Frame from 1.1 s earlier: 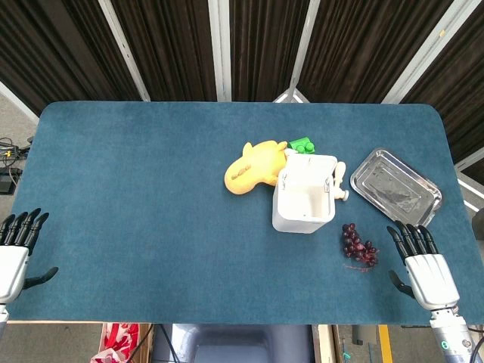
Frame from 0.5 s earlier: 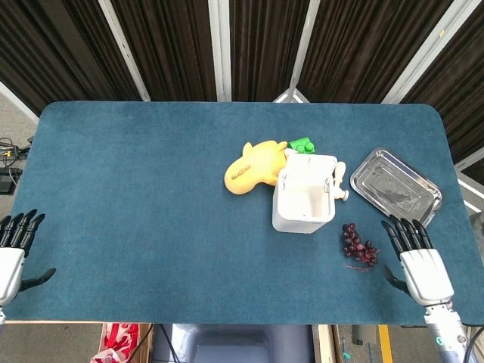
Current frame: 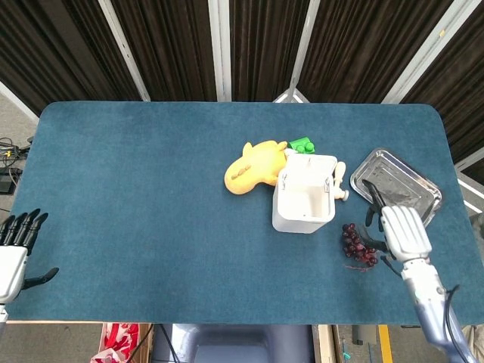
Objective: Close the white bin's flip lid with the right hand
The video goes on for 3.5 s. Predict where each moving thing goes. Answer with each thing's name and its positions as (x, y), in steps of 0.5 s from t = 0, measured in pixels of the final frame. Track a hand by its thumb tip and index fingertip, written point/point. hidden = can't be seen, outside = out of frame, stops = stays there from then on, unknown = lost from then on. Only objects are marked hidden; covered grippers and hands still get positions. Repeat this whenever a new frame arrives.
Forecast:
white bin's flip lid: (309, 170) (309, 170) (309, 170) (307, 175) (306, 185) (306, 192) stops
right robot hand: (361, 228)/(363, 180) (334, 197)/(333, 153) (318, 186)/(317, 150) (316, 193)/(311, 166) (314, 216)/(306, 193) (313, 232)/(304, 211) (317, 231)/(307, 202) (323, 228)/(313, 188)

